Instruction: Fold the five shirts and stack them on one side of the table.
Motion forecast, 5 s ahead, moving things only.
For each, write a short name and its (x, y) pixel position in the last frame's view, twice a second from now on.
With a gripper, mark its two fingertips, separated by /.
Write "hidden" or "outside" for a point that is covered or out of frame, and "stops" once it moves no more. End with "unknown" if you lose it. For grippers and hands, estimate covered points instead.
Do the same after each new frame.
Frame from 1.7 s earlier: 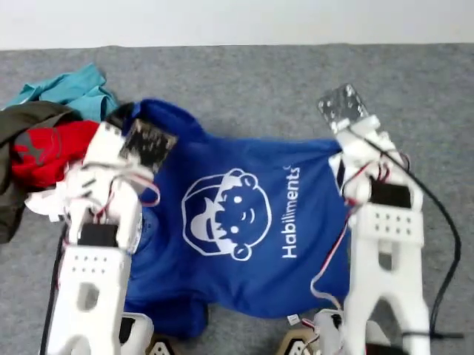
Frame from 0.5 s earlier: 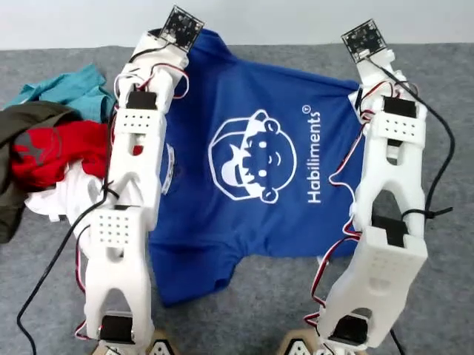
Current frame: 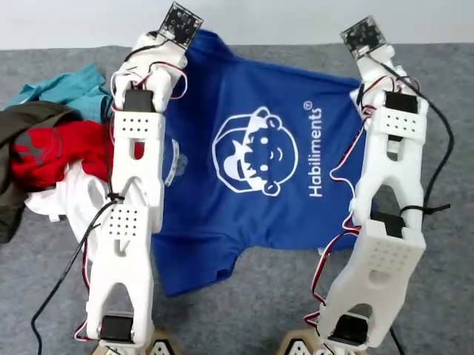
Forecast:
blue printed t-shirt: (248, 158) (247, 174) (246, 191) (247, 204) (249, 211) stops
left gripper: (167, 43)/(164, 40) (169, 81)/(168, 78) (170, 119)/(172, 116) (170, 165)/(172, 161) (167, 222)/(168, 219) (172, 249)/(173, 246) (173, 250)/(174, 247) (177, 255)/(177, 252) (173, 272)/(177, 252) (165, 249)/(173, 220) (156, 216)/(169, 191)
right gripper: (355, 92)/(358, 88) (354, 123)/(358, 120) (354, 155)/(357, 151) (355, 185)/(358, 181) (359, 213)/(361, 209) (359, 216)/(361, 212) (363, 208)/(365, 204) (365, 218)/(368, 210) (361, 226)/(367, 209) (358, 219)/(365, 200) (353, 201)/(361, 183)

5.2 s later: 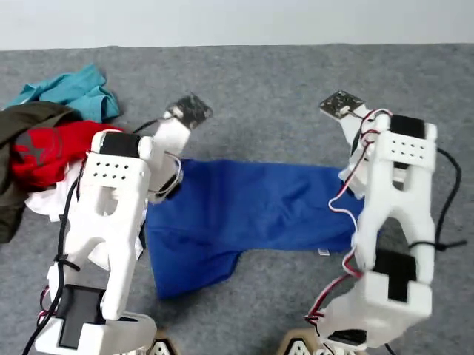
blue printed t-shirt: (248, 214) (251, 212) (253, 209) (256, 206) stops
left gripper: (153, 208)/(169, 184) (154, 210)/(171, 186) (155, 211)/(174, 187) (156, 213)/(176, 189) (171, 231)/(188, 206) (186, 249)/(199, 224) (191, 262)/(204, 236) (194, 273)/(208, 247) (197, 283)/(211, 257) (195, 287)/(208, 264) (195, 284)/(203, 270)
right gripper: (350, 193)/(358, 175) (345, 182)/(354, 168) (339, 171)/(350, 160) (333, 160)/(346, 152) (349, 182)/(359, 168) (364, 203)/(372, 184) (379, 218)/(386, 198) (395, 233)/(401, 211) (407, 244)/(413, 222) stops

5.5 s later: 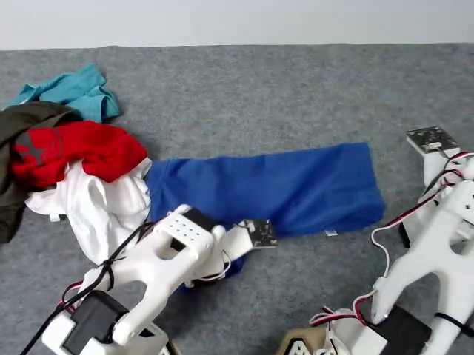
blue printed t-shirt: (256, 206) (259, 202) (262, 198) (265, 192) stops
left gripper: (195, 281)/(197, 277) (200, 257)/(202, 253) (205, 233)/(207, 229) (207, 201)/(209, 197) (209, 190)/(211, 186) (204, 192)/(212, 177) (176, 174)/(189, 156) (185, 188)/(198, 169) (196, 201)/(208, 184) (204, 212)/(216, 196) (212, 210)/(224, 194)
right gripper: (407, 244)/(413, 222) (406, 244)/(412, 222) (406, 244)/(412, 222) (403, 246)/(409, 224) (396, 251)/(403, 229) (395, 252)/(401, 230) (395, 252)/(401, 230) (389, 249)/(396, 227) (377, 239)/(384, 217) (364, 226)/(371, 206) (362, 226)/(370, 206)

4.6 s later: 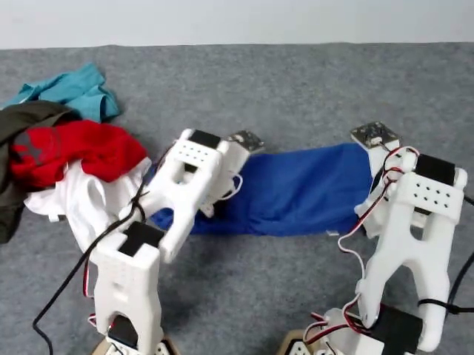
left gripper: (207, 215)/(218, 199) (213, 209)/(226, 193) (220, 211)/(233, 195) (226, 208)/(241, 192) (237, 209)/(251, 193) (232, 205)/(246, 190) (199, 185)/(213, 168) (167, 164)/(179, 147) (133, 174)/(146, 158) (113, 183)/(126, 168) (113, 185)/(127, 170)
right gripper: (363, 226)/(370, 206) (362, 226)/(370, 206) (362, 226)/(370, 206) (361, 227)/(369, 207) (361, 227)/(368, 207) (360, 224)/(368, 204) (358, 215)/(367, 196) (356, 207)/(367, 188) (354, 191)/(362, 173) (356, 185)/(362, 166) (363, 198)/(370, 179)

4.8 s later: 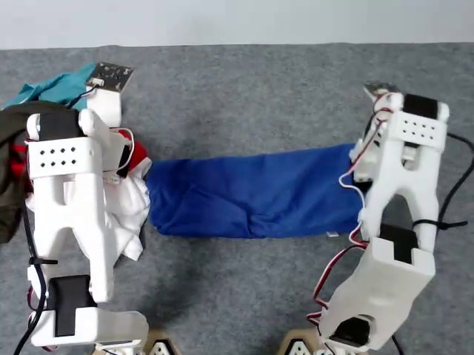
blue printed t-shirt: (265, 194) (265, 194) (265, 194) (265, 194) (264, 194) (261, 194) (270, 195) (298, 196) (300, 198) (282, 197) (265, 196)
left gripper: (113, 185)/(127, 170) (113, 185)/(127, 170) (113, 185)/(127, 170) (114, 186)/(127, 171) (117, 189)/(130, 175) (117, 189)/(130, 175) (117, 189)/(130, 175) (117, 189)/(130, 175) (120, 189)/(133, 175) (133, 188)/(146, 174) (121, 188)/(134, 174)
right gripper: (360, 189)/(367, 170) (367, 211)/(374, 193) (369, 199)/(377, 181) (360, 188)/(370, 170) (341, 186)/(350, 169) (339, 185)/(345, 177) (352, 186)/(355, 183) (387, 190)/(390, 186) (379, 187)/(382, 183) (327, 169)/(330, 165) (281, 171)/(284, 167)

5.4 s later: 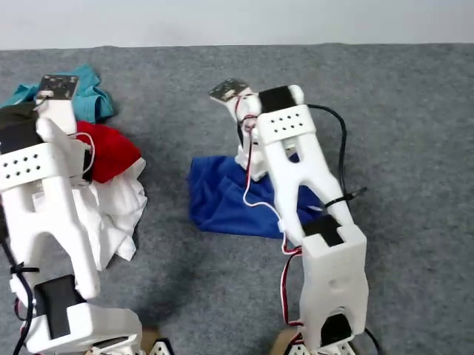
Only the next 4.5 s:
blue printed t-shirt: (256, 195) (252, 195) (249, 194) stops
left gripper: (80, 188)/(92, 173) (79, 186)/(91, 171) (79, 186)/(91, 171) (79, 186)/(91, 171) (79, 186)/(91, 171) (80, 186)/(92, 171) (71, 189)/(82, 173) (56, 193)/(66, 177) (47, 197)/(56, 180) (47, 197)/(56, 180)
right gripper: (253, 176)/(256, 172) (240, 175)/(243, 171) (228, 178)/(231, 174) (212, 182)/(214, 175) (206, 179)/(208, 165) (234, 179)/(235, 165) (230, 202)/(229, 188) (209, 223)/(206, 209) (228, 217)/(225, 203) (211, 241)/(207, 227)

